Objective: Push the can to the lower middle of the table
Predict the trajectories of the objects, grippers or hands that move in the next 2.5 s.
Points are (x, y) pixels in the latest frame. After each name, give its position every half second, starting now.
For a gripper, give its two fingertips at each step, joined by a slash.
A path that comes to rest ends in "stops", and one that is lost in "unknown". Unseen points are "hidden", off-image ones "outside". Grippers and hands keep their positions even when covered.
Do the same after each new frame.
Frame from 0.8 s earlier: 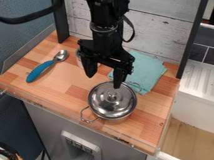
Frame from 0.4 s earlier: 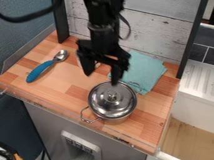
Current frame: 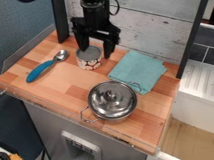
small patterned can: (89, 57) (89, 57) (89, 57) (88, 61) (85, 69) (79, 79)
black robot gripper: (83, 51)/(107, 58) (87, 42)/(108, 49) (90, 39)/(110, 45) (88, 49)/(107, 55) (82, 61)/(102, 67) (76, 69)/(95, 77)

